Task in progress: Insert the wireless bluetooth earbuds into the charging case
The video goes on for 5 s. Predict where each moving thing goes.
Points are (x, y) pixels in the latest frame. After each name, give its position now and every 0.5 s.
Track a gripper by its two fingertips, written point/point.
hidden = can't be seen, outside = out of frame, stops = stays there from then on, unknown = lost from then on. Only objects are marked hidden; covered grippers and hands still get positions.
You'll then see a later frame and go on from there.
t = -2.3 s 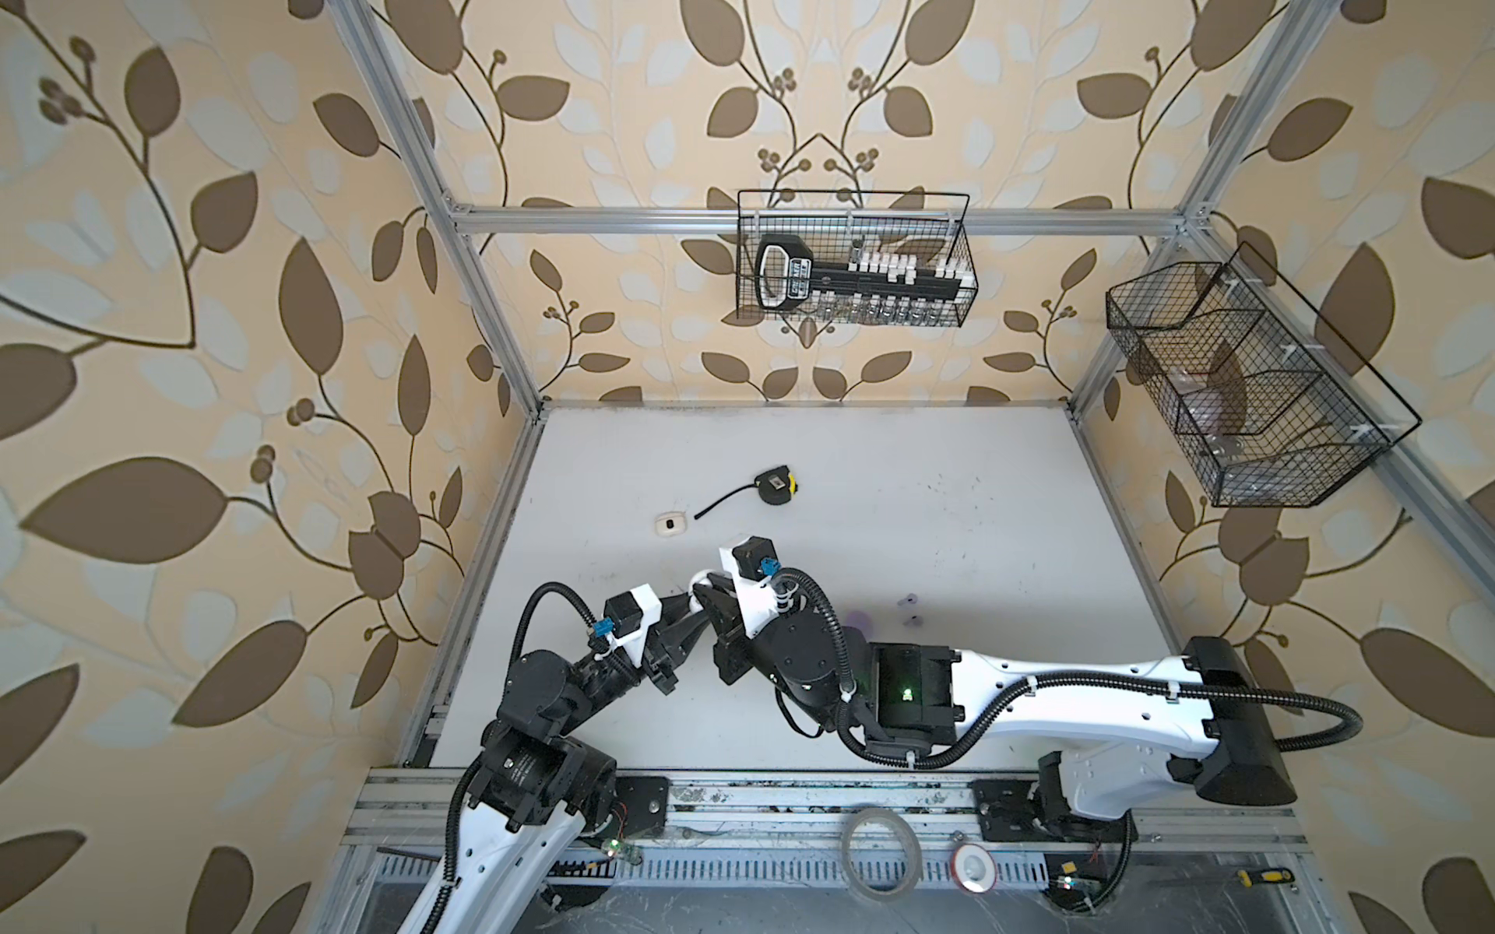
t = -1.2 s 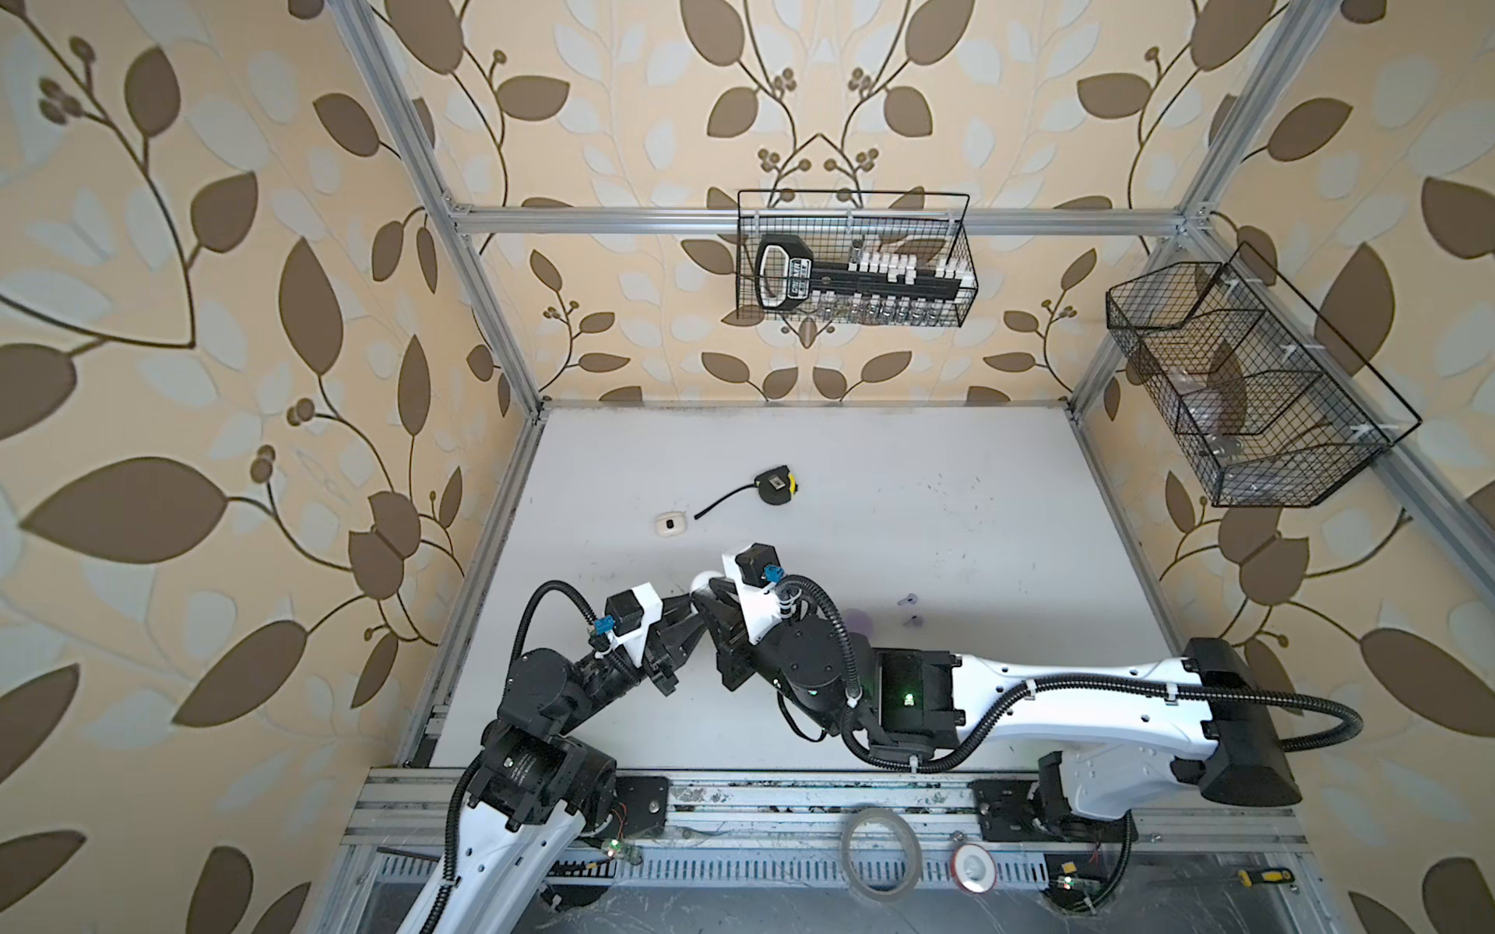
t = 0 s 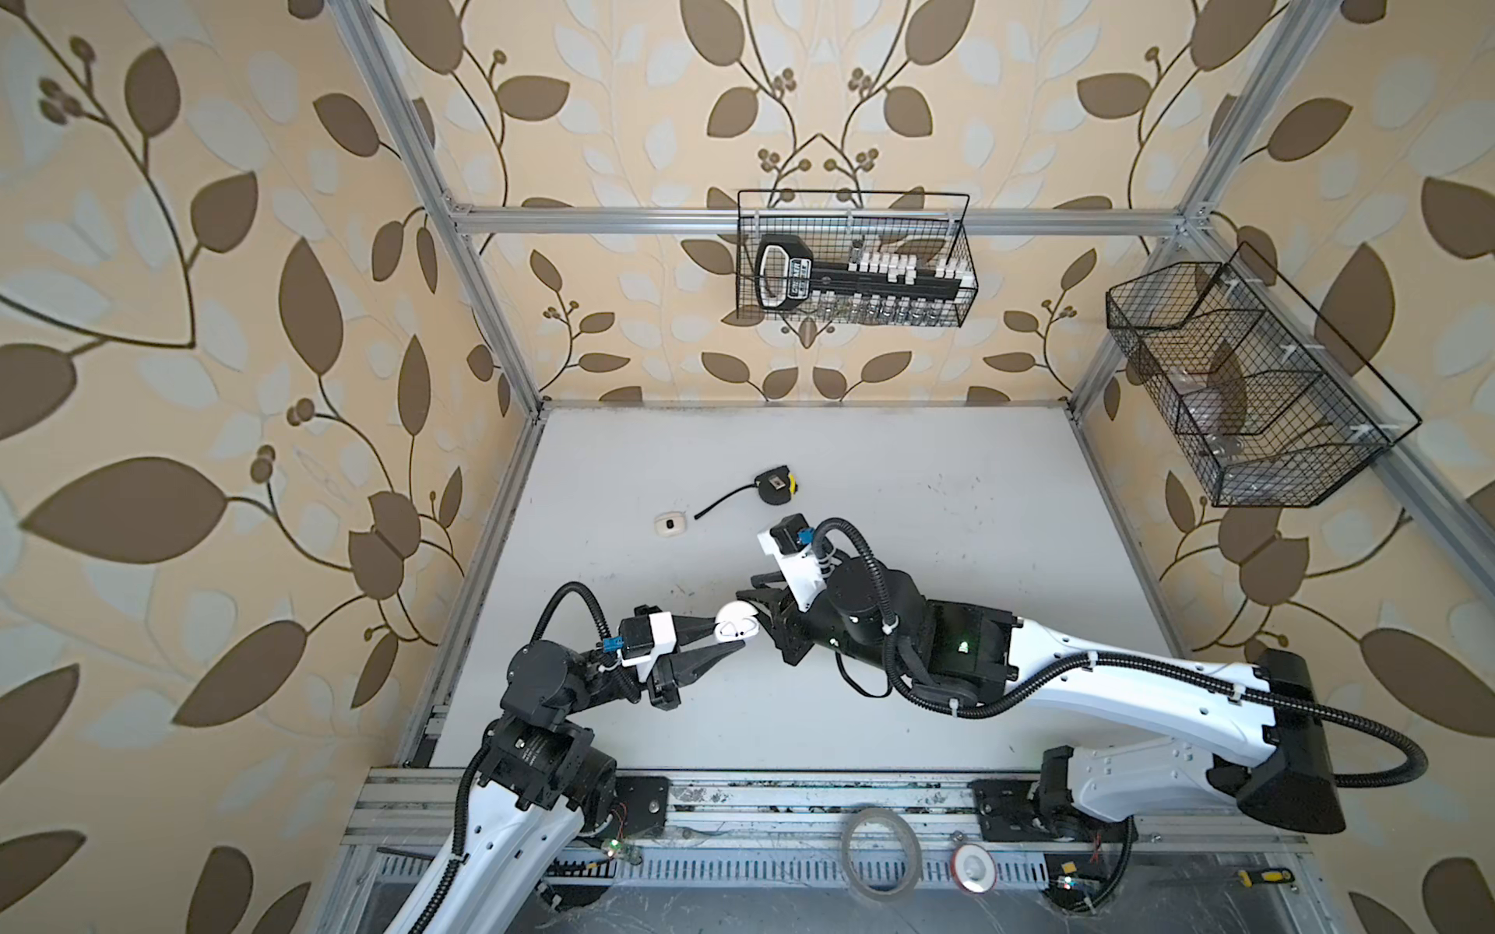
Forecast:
white charging case: (736, 621) (738, 626) (740, 623) (740, 626) (739, 627) (740, 630) (744, 613) (745, 567) hidden hidden hidden
robot's left gripper: (738, 621)/(742, 639) (739, 625)/(743, 643) (742, 623)/(746, 641) (741, 625)/(745, 643) (740, 626)/(744, 644) (743, 627)/(747, 646) (748, 620)/(752, 638) (739, 526)/(749, 532) (718, 527)/(729, 525) stops
robot's right gripper: (739, 596)/(752, 584) (740, 590)/(750, 579) (748, 585)/(753, 580) (735, 596)/(739, 592) (733, 597)/(736, 593) (739, 607)/(742, 603) (740, 617)/(742, 614) (854, 532)/(864, 527) (905, 572)/(927, 570) (882, 591)/(916, 585) (863, 622)/(907, 610)

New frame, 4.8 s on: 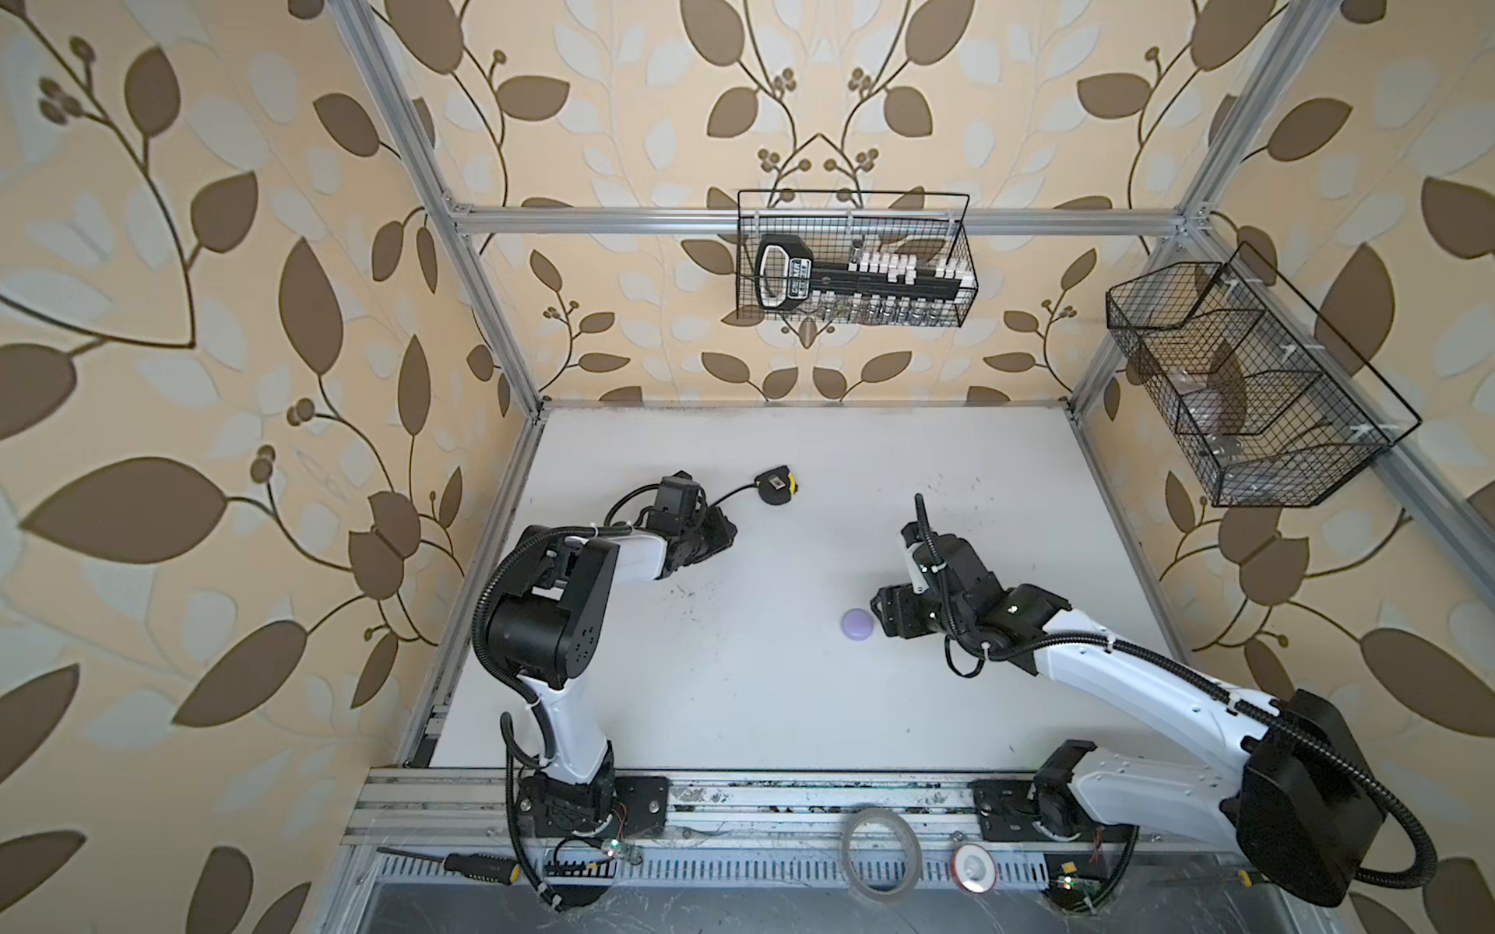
purple charging case: (857, 623) (857, 623) hidden (864, 616) hidden hidden hidden hidden hidden (822, 600) (826, 591)
robot's left gripper: (725, 533)/(734, 528) (701, 540)/(737, 520) (659, 520)/(708, 502) (646, 527)/(697, 510) (645, 526)/(697, 510) (643, 527)/(696, 513) (642, 526)/(694, 512) (642, 526)/(695, 512) (666, 527)/(713, 520) (712, 534)/(740, 543) (742, 553)/(760, 574)
robot's right gripper: (874, 605)/(915, 597) (852, 637)/(897, 621) (850, 638)/(891, 620) (881, 627)/(918, 616) (848, 610)/(890, 594) (839, 627)/(882, 606) (837, 633)/(868, 615) (839, 632)/(864, 617) (837, 633)/(859, 619) (815, 607)/(837, 581) (820, 596)/(842, 566)

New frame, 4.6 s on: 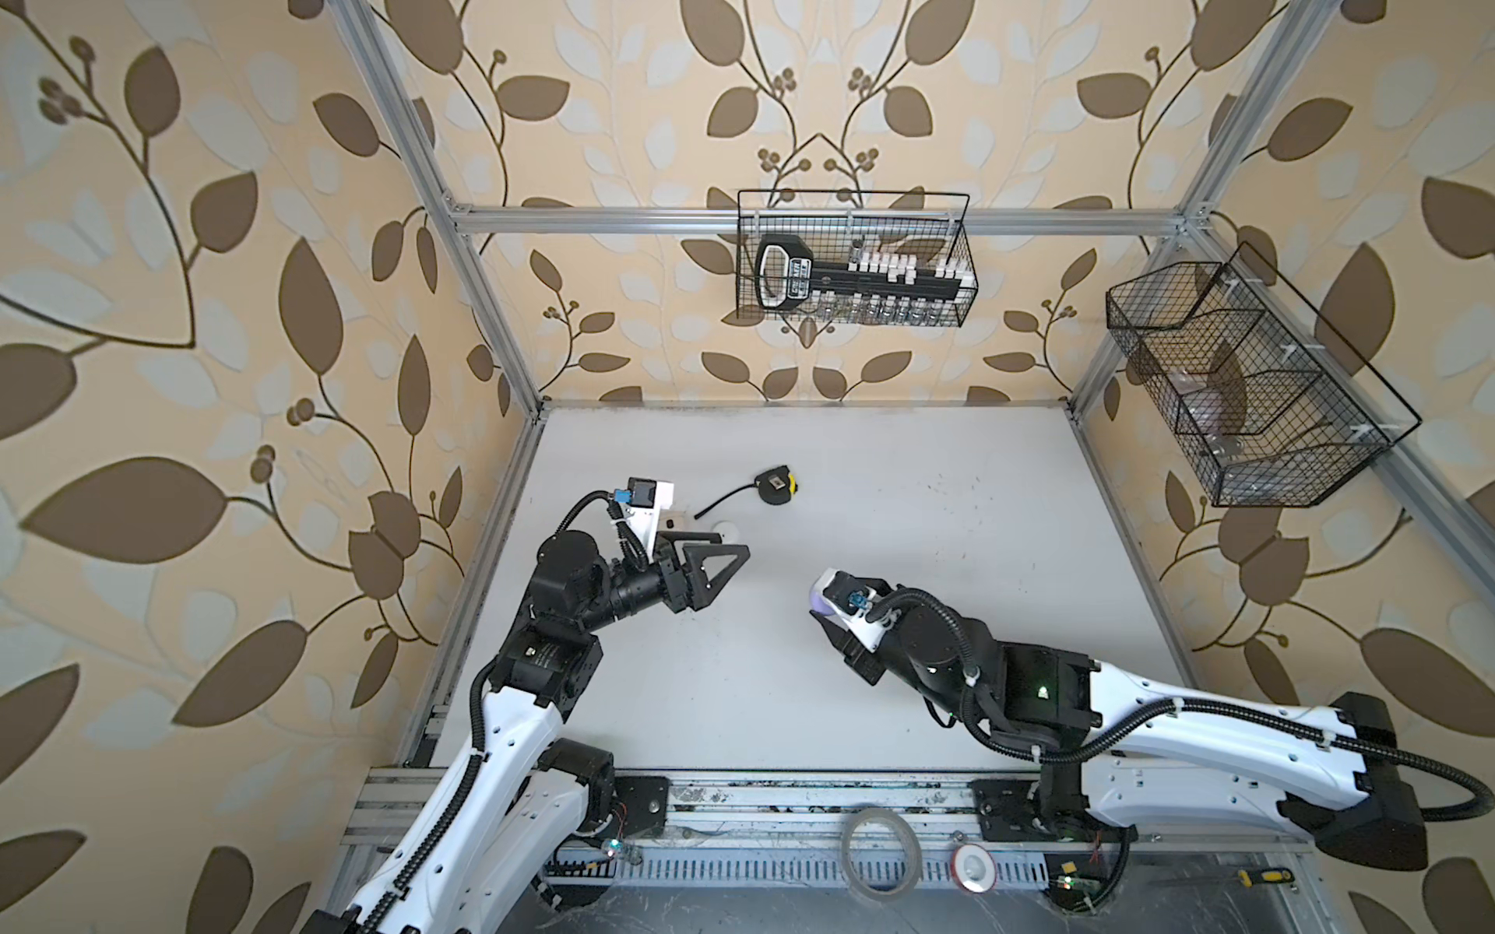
purple charging case: (822, 600) (827, 588) (823, 583) (813, 582) (803, 582) (796, 584) (794, 584) (792, 584) (785, 623) (785, 644) (790, 644)
robot's left gripper: (721, 538)/(746, 552) (748, 558)/(765, 580) (772, 579)/(788, 598) (773, 579)/(787, 599) (779, 582)/(792, 600) (784, 584)/(795, 599) (786, 584)/(797, 599) (793, 588)/(798, 596) (783, 624)/(786, 638) (785, 643)/(786, 659) (787, 649)/(788, 665)
robot's right gripper: (816, 609)/(837, 581) (819, 596)/(840, 566) (813, 595)/(834, 565) (802, 600)/(823, 570) (789, 599)/(809, 568) (782, 602)/(802, 571) (781, 603)/(801, 572) (781, 606)/(803, 571) (824, 630)/(852, 586) (790, 652)/(812, 614) (802, 625)/(824, 597)

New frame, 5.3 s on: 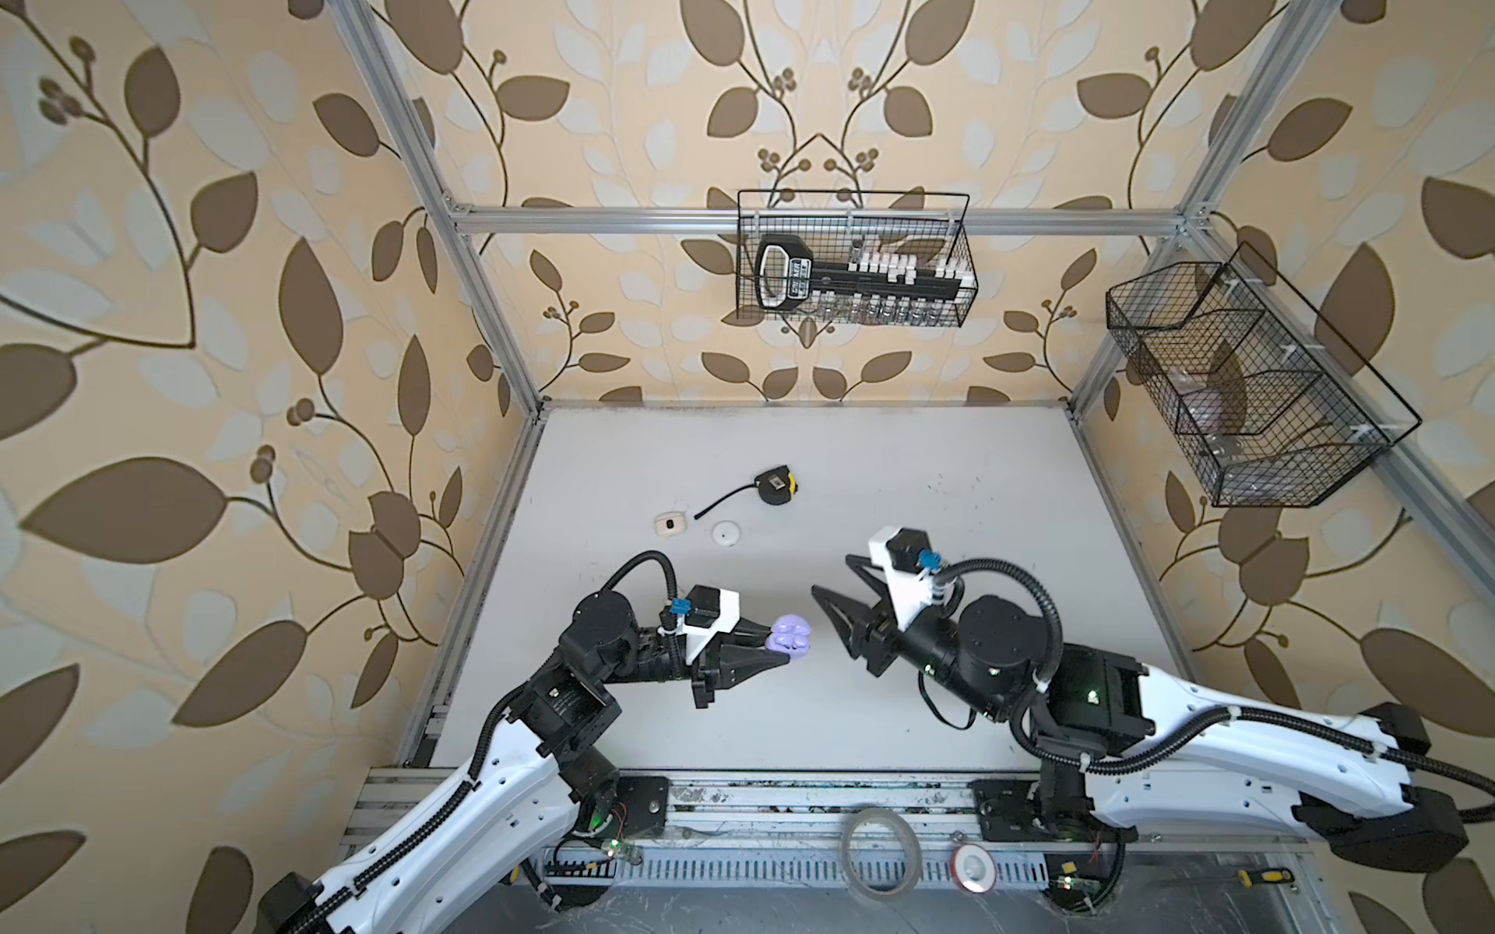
purple charging case: (790, 635) (782, 588) (773, 584) stops
robot's left gripper: (786, 639)/(787, 655) (778, 596)/(784, 608) (771, 590)/(778, 602) stops
robot's right gripper: (815, 589)/(846, 562) (936, 564)/(965, 569) (917, 610)/(948, 616) (909, 617)/(938, 624) (902, 614)/(930, 620) (890, 618)/(918, 618) (895, 614)/(929, 611) (900, 618)/(934, 614) (912, 624)/(945, 622) (903, 628)/(930, 627) (905, 623)/(922, 622)

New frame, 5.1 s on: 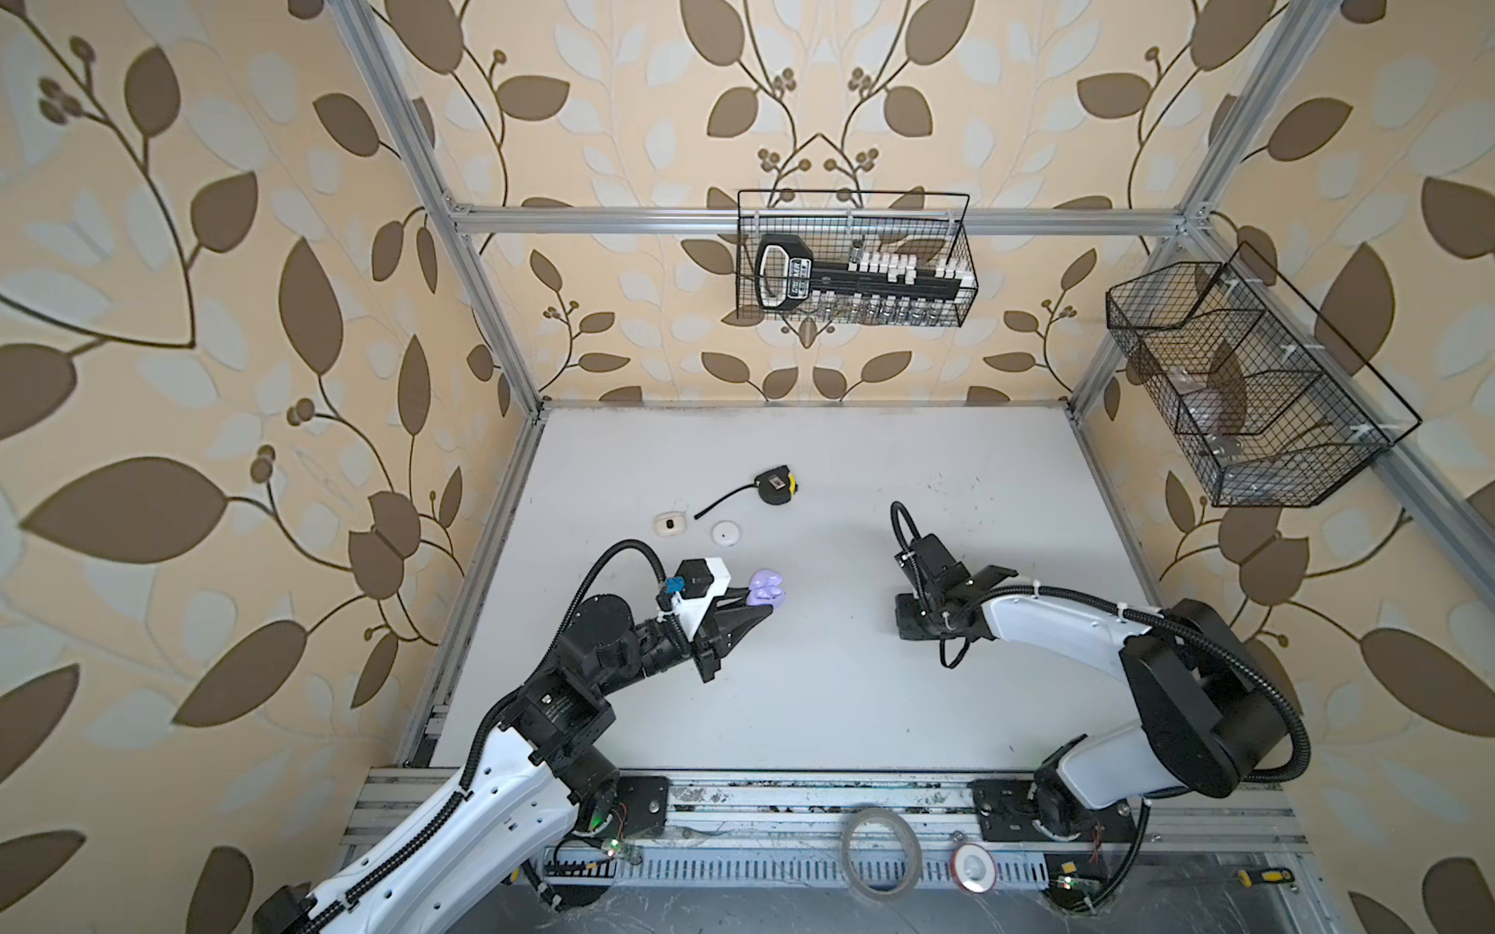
purple charging case: (764, 588) (764, 588) (756, 593) (748, 598) (737, 604) stops
robot's left gripper: (762, 594)/(769, 607) (762, 594)/(769, 607) (762, 594)/(768, 607) (741, 604)/(748, 618) (737, 608)/(744, 622) stops
robot's right gripper: (906, 622)/(923, 622) (908, 618)/(918, 617) (906, 605)/(912, 605) (830, 571)/(836, 570) (765, 595)/(771, 592) (743, 594)/(750, 591) (742, 593)/(749, 590) (741, 595)/(747, 592) (740, 602)/(746, 599) (732, 615)/(748, 606) (761, 623)/(794, 603)

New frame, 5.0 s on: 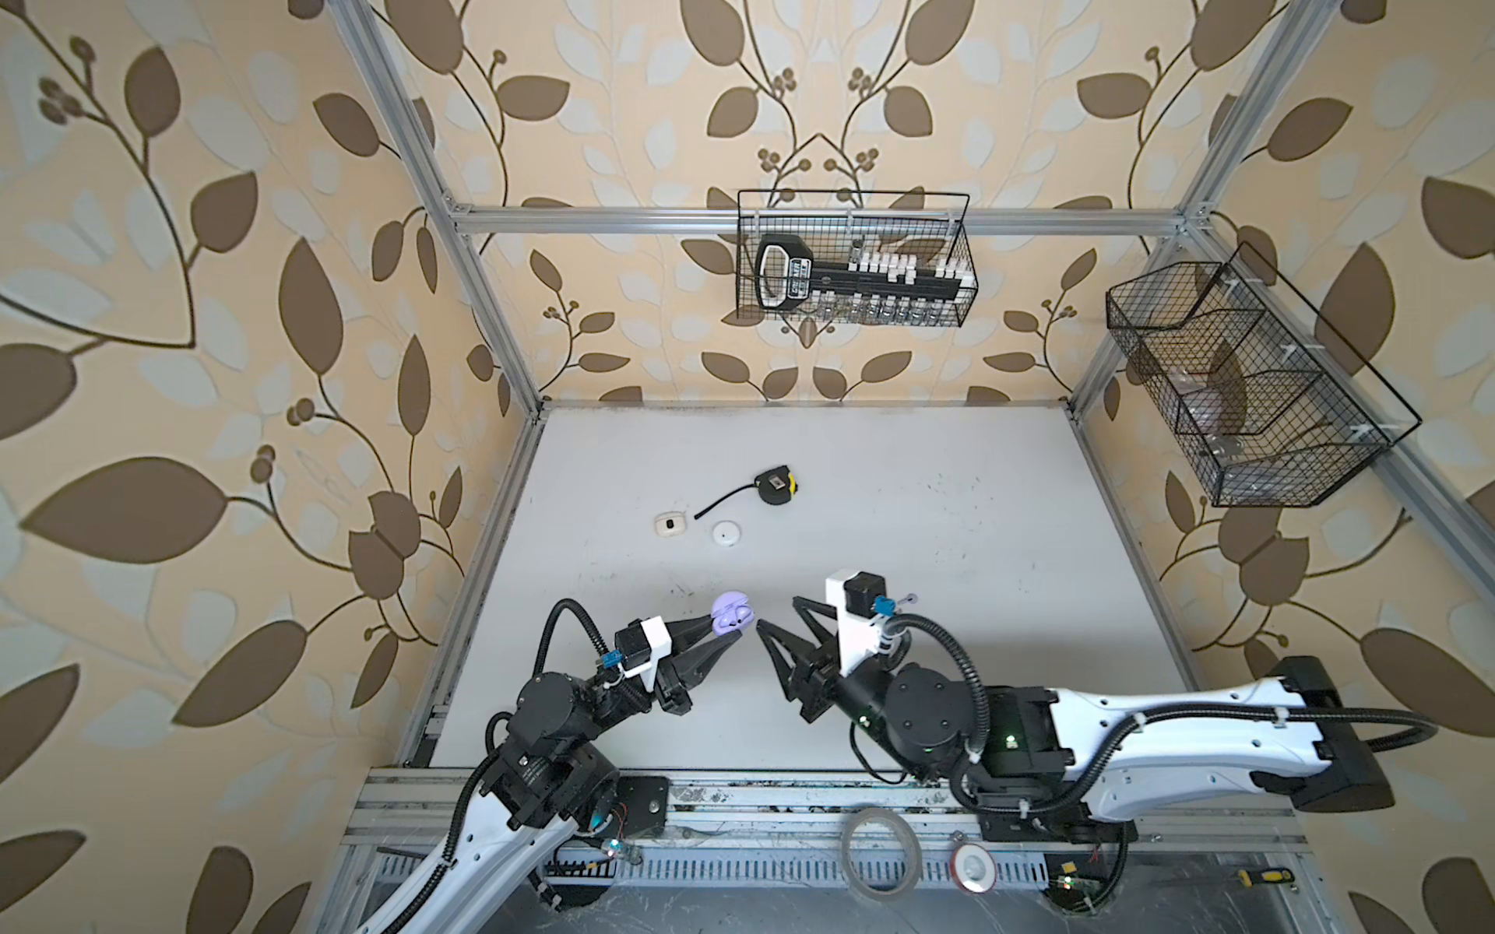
purple charging case: (731, 612) (733, 612) (733, 612) (733, 612) (732, 612) (729, 612) (729, 612) (729, 612) (731, 612) (757, 595) (767, 586)
purple earbud: (733, 616) (736, 616) (736, 616) (736, 616) (734, 616) (732, 616) (731, 616) (731, 616) (733, 616) (759, 600) (770, 591)
robot's left gripper: (730, 615)/(738, 629) (732, 615)/(740, 629) (732, 615)/(740, 629) (732, 615)/(739, 629) (731, 614)/(738, 628) (729, 615)/(737, 629) (729, 615)/(737, 629) (729, 615)/(737, 629) (730, 615)/(738, 629) (755, 599)/(762, 612) (773, 583)/(779, 594)
robot's right gripper: (761, 623)/(794, 603) (909, 564)/(937, 571) (885, 597)/(918, 605) (886, 598)/(918, 604) (878, 599)/(906, 601) (882, 599)/(900, 599) (884, 597)/(894, 597) (885, 599)/(891, 599) (883, 578)/(889, 578) (885, 553)/(891, 552) (838, 565)/(845, 563)

